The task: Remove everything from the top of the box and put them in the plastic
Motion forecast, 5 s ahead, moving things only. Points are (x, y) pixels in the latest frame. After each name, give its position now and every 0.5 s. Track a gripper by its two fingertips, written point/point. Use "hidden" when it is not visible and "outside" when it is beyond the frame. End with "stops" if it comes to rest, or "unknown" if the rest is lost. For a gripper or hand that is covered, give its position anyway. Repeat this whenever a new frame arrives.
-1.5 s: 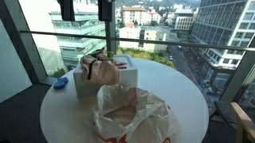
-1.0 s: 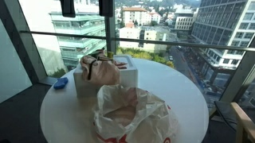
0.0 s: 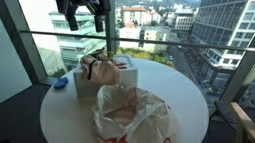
red plush toy with green leaves: (99, 54) (99, 54) (99, 54) (99, 54) (99, 54) (98, 51) (100, 41) (115, 36) (118, 60) (116, 91) (115, 103)
gripper: (99, 32)/(76, 31) (96, 39)/(80, 38) (91, 46)/(77, 45) (99, 54)/(86, 52) (105, 56)/(95, 56) (102, 50)/(99, 50) (101, 30)/(100, 30) (116, 10)/(115, 10) (120, 45)/(119, 45) (116, 79)/(115, 78) (116, 96)/(114, 95)

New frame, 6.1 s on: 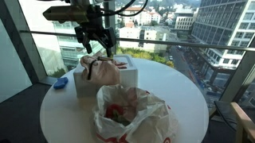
metallic cylinder with black strap: (100, 62) (100, 62) (100, 62) (100, 62) (100, 62) (100, 62) (101, 63) (104, 57) (107, 50) (118, 63) (113, 94)
gripper: (109, 56)/(91, 53) (89, 49)/(74, 47) (94, 50)/(81, 48) (96, 54)/(84, 51) (107, 57)/(100, 53) (111, 60)/(105, 56) (107, 62)/(104, 59) (111, 59)/(109, 58) (114, 46)/(112, 45) (123, 58)/(120, 57) (118, 94)/(115, 91)

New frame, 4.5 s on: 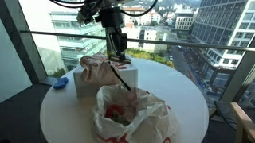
metallic cylinder with black strap: (119, 64) (113, 95) (116, 109) (119, 114) stops
pink cloth: (102, 70) (102, 70) (102, 70) (102, 70) (102, 70) (102, 70) (102, 71) (103, 62) (108, 46) (109, 46) (104, 67)
gripper: (123, 61)/(120, 59) (118, 95)/(115, 92) (125, 110)/(121, 107) (130, 98)/(119, 91) (112, 52)/(99, 49) (97, 55)/(85, 52) (101, 72)/(90, 69) (97, 61)/(93, 60) (105, 32)/(103, 32) (104, 23)/(102, 23) (100, 45)/(99, 44)

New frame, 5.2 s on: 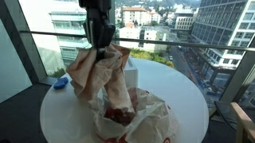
pink cloth: (102, 75) (110, 91) (118, 106) stops
small yellow tub with purple lid: hidden hidden hidden hidden (124, 58) (124, 58) (121, 58) (125, 58) (126, 57) (126, 47) (124, 52)
gripper: (100, 60)/(98, 59) (107, 84)/(105, 83) (116, 98)/(115, 97) (124, 105)/(117, 102) (128, 74)/(111, 72) (122, 49)/(106, 50) (127, 51)/(114, 52) (131, 55)/(119, 55) (130, 58)/(124, 58) (132, 47)/(125, 47) (130, 54)/(123, 53)

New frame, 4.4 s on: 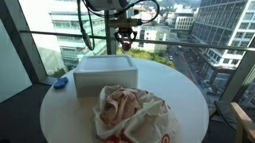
small yellow tub with purple lid: (126, 46) (124, 48) (120, 66) hidden hidden hidden hidden (126, 115) hidden hidden hidden
gripper: (131, 48)/(125, 48) (131, 51)/(125, 51) (128, 70)/(122, 67) (131, 108)/(124, 103) (140, 118)/(131, 113) (131, 111)/(123, 107) (128, 109)/(114, 104) (133, 90)/(114, 86) (115, 81)/(98, 76) (98, 88)/(83, 81) (95, 98)/(80, 90)

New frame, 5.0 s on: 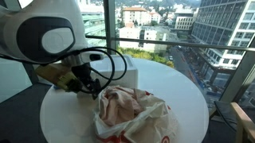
gripper: (95, 98)/(80, 90) (99, 99)/(83, 92) (101, 103)/(84, 97) (106, 108)/(88, 102) (104, 105)/(86, 100) (105, 102)/(87, 98) (103, 103)/(85, 99) (103, 101)/(85, 97) (100, 94)/(82, 90) (102, 97)/(84, 92) (107, 99)/(89, 94)

